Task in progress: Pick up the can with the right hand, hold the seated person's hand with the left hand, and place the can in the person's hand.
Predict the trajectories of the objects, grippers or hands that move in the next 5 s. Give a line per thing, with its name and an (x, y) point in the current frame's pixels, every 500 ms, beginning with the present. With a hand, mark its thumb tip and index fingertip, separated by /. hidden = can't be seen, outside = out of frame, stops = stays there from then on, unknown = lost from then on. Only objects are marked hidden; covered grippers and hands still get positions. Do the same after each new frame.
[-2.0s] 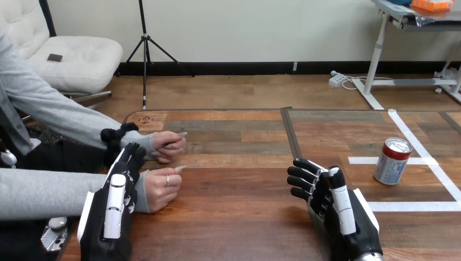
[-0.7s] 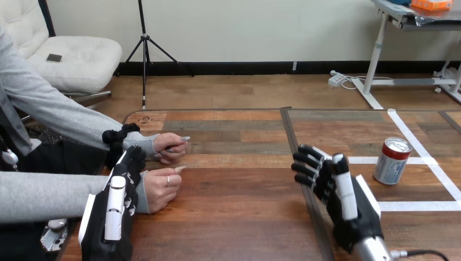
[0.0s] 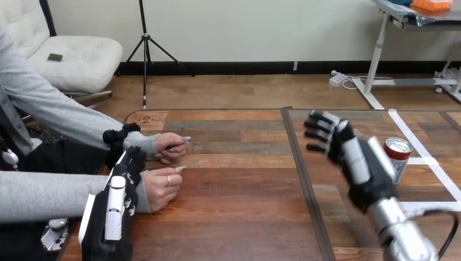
left robot hand: (120, 172)/(134, 146) (120, 172)/(134, 146) (121, 171)/(137, 146) (121, 171)/(138, 145) (119, 170)/(136, 145) (117, 170)/(134, 146) (119, 170)/(136, 146) (121, 170)/(138, 146) (122, 170)/(139, 146) (124, 170)/(141, 147) (126, 171)/(143, 148)
right robot hand: (344, 122)/(310, 114) (368, 88)/(334, 75) (392, 56)/(361, 44) (416, 31)/(388, 27) (418, 40)/(410, 35) (418, 51)/(431, 44) (409, 75)/(440, 58) (395, 98)/(434, 75) (384, 111)/(424, 87) (374, 124)/(414, 97) (370, 134)/(409, 106)

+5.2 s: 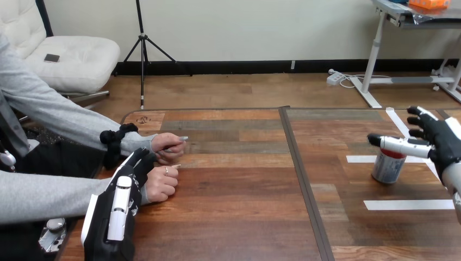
silver and red can: (392, 161) (390, 160) (390, 160) (389, 161) (388, 163) (385, 167) stops
right robot hand: (368, 138)/(408, 110) (365, 145)/(403, 117) (364, 153)/(399, 123) (366, 160)/(397, 128) (371, 164)/(396, 135) (373, 166)/(395, 140) (373, 167)/(395, 141) (372, 168)/(394, 142) (372, 170)/(394, 144) (371, 175)/(395, 146) (369, 176)/(395, 146)
human hand on the right: (180, 165)/(177, 173) (180, 165)/(177, 173) (180, 164)/(177, 173) (180, 165)/(177, 173) (180, 165)/(177, 173) (180, 165)/(177, 173) (184, 164)/(181, 175) (188, 164)/(184, 176) (191, 163)/(187, 177) stops

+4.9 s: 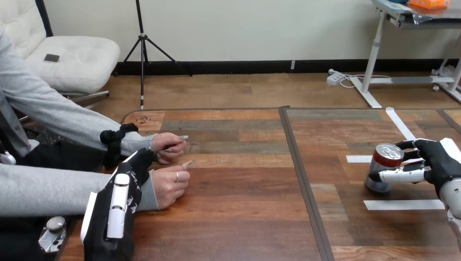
silver and red can: (384, 168) (384, 168) (384, 168) (384, 168) (382, 169) (379, 172) (377, 172) (376, 173) (372, 173) (371, 172) (368, 171)
left robot hand: (125, 169)/(147, 149) (125, 169)/(148, 149) (125, 169)/(150, 150) (126, 169)/(153, 151) (126, 169)/(154, 152) (126, 169)/(155, 152) (125, 169)/(155, 152) (124, 169)/(155, 152) (124, 169)/(156, 152) (124, 168)/(157, 152) (140, 169)/(162, 156)
right robot hand: (370, 176)/(395, 146) (368, 177)/(394, 146) (367, 176)/(394, 146) (366, 174)/(392, 145) (364, 170)/(388, 144) (361, 166)/(384, 145) (360, 164)/(382, 146) (358, 166)/(379, 146) (355, 167)/(376, 146) (354, 166)/(374, 145) (351, 165)/(370, 143)

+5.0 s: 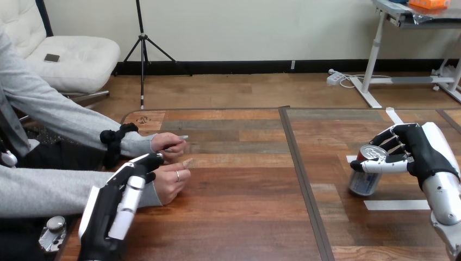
silver and red can: (368, 171) (364, 171) (364, 171) (364, 169) (363, 168) (362, 167) (362, 167) (362, 165) stops
left robot hand: (140, 169)/(162, 156) (169, 175)/(169, 148) (174, 187)/(156, 124) (156, 162)/(144, 94) (158, 155)/(148, 85) (159, 167)/(156, 97) (160, 204)/(169, 142) (157, 221)/(170, 162) (152, 225)/(165, 165) (146, 227)/(159, 166) (141, 227)/(154, 166)
right robot hand: (351, 165)/(370, 143) (348, 165)/(366, 143) (348, 166)/(366, 143) (346, 164)/(364, 141) (346, 163)/(364, 140) (346, 162)/(363, 139) (345, 162)/(362, 139) (344, 160)/(362, 137) stops
human hand on the right: (192, 159)/(189, 173) (192, 159)/(189, 174) (194, 159)/(190, 174) (194, 162)/(191, 175) (194, 163)/(190, 176) (194, 164)/(190, 177) (194, 164)/(190, 177) (194, 165)/(190, 177) (196, 167)/(191, 179) (197, 169)/(192, 180) (200, 171)/(194, 182)

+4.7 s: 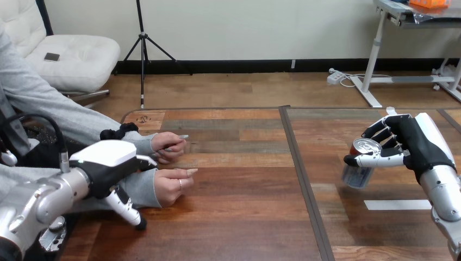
left robot hand: (144, 228)/(156, 166) (139, 226)/(152, 166) (135, 224)/(148, 166) (130, 225)/(144, 167) (132, 219)/(143, 168) (137, 213)/(146, 168) (142, 208)/(149, 167) (147, 199)/(151, 158) (149, 186)/(151, 144) (149, 179)/(151, 139) (150, 177)/(151, 136)
human hand on the right: (197, 170)/(192, 181) (201, 172)/(196, 182) (205, 174)/(199, 184) (207, 174)/(199, 184) (206, 174)/(200, 184) (209, 178)/(202, 187) (212, 181)/(205, 190) (216, 172)/(208, 181) (217, 153)/(211, 163) (217, 144)/(214, 156) (217, 142)/(220, 154)

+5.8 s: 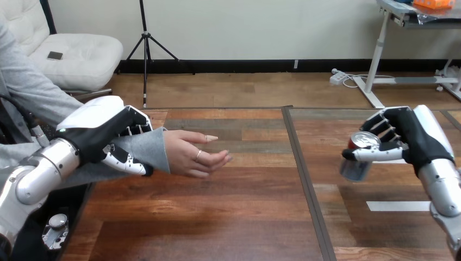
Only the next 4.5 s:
silver and red can: (359, 156) (341, 154) (326, 156) (311, 158) (297, 160) (285, 162) (276, 163) (270, 165) (264, 166) (260, 167)
left robot hand: (152, 172)/(151, 131) (157, 174)/(156, 133) (161, 178)/(160, 138) (164, 182)/(163, 143) (169, 184)/(168, 144) (175, 185)/(174, 145) (180, 186)/(178, 146) (183, 186)/(182, 146) (186, 187)/(185, 147) (188, 187)/(187, 147)
right robot hand: (342, 154)/(359, 129) (325, 151)/(342, 128) (310, 154)/(326, 129) (295, 156)/(310, 130) (282, 158)/(296, 132) (269, 161)/(284, 134) (260, 162)/(274, 136) (254, 163)/(268, 137) (248, 164)/(262, 138) (244, 164)/(258, 138)
human hand on the right: (218, 138)/(229, 152) (221, 139)/(236, 156) (224, 145)/(238, 163) (226, 151)/(241, 170) (231, 151)/(246, 172) (235, 151)/(252, 176) (238, 151)/(257, 180) (239, 152)/(260, 183) (241, 153)/(263, 185) (242, 154)/(264, 186)

